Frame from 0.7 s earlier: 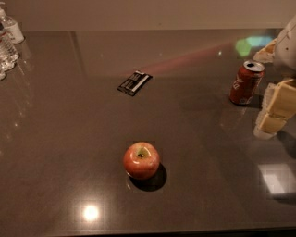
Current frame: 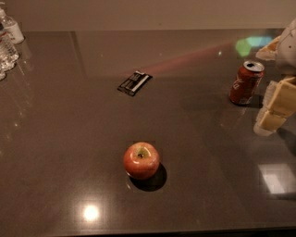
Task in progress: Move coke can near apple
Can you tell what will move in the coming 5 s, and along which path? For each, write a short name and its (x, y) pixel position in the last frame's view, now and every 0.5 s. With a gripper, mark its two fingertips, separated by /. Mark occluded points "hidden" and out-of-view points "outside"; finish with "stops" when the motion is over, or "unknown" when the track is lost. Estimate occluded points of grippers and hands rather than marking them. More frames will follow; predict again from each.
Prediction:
red coke can: (247, 83) (247, 83) (247, 83) (247, 83) (247, 83) (247, 83) (246, 83) (246, 83) (245, 83) (242, 83) (230, 86)
robot gripper: (259, 132)/(257, 56) (262, 120)/(266, 49) (265, 108)/(275, 42) (257, 99)/(272, 42) (250, 94)/(268, 46) (247, 94)/(266, 52) (243, 94)/(260, 58) (239, 94)/(252, 64) (236, 91)/(247, 69) (231, 87)/(242, 72) (219, 91)/(230, 75)

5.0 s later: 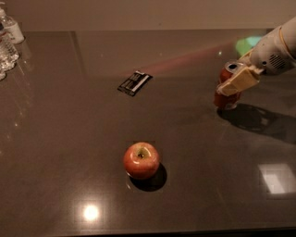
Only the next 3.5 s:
red coke can: (230, 86) (211, 96) (200, 108) (195, 121) (190, 135) (187, 139) (186, 144) (185, 142)
robot gripper: (219, 91)/(230, 75) (199, 102)/(211, 84) (190, 115)/(200, 94) (184, 129)/(195, 105) (179, 143)/(189, 117) (177, 148)/(187, 120) (175, 152)/(182, 121) (175, 151)/(180, 120)

